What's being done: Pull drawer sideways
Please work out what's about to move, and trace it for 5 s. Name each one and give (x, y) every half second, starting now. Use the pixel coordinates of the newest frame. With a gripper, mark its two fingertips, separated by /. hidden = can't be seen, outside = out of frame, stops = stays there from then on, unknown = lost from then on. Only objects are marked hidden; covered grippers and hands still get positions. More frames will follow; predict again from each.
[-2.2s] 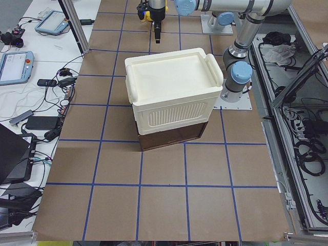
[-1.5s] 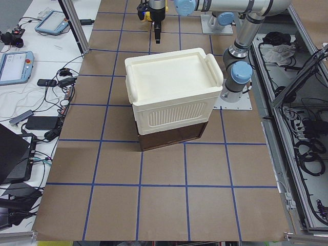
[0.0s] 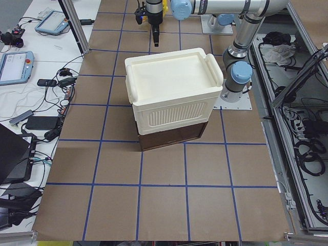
black gripper: (156, 46)/(156, 44) (155, 51)/(155, 48) (154, 55)/(154, 53) (153, 60)/(153, 57) (151, 68)/(151, 65) (150, 74)/(150, 71) (150, 79)/(150, 76) (151, 80)/(151, 77) (152, 80)/(152, 77) stops

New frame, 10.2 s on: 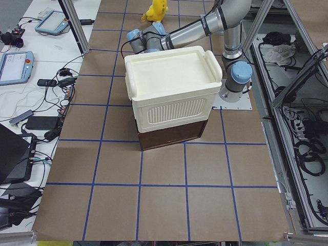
black gripper: (153, 83)/(153, 79) (153, 81)/(153, 78) (153, 80)/(153, 77) (153, 79)/(153, 76) (153, 77)/(153, 74) (153, 76)/(153, 73) (153, 74)/(153, 71) (152, 73)/(152, 70) stops

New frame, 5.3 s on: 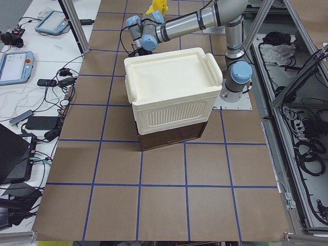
black gripper: (152, 70)/(152, 67) (152, 70)/(152, 67) (153, 69)/(153, 66) (153, 69)/(153, 65) (153, 68)/(153, 65) (153, 68)/(153, 65) (153, 67)/(153, 64) (153, 66)/(153, 62) (153, 63)/(153, 60) (152, 54)/(152, 51) (151, 44)/(151, 41)

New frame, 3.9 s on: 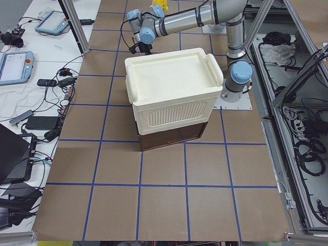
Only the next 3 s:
black gripper: (153, 65)/(153, 61) (152, 55)/(152, 52) (151, 46)/(151, 43) (152, 41)/(151, 38) (153, 42)/(153, 39) (155, 43)/(155, 40) (156, 44)/(156, 40)

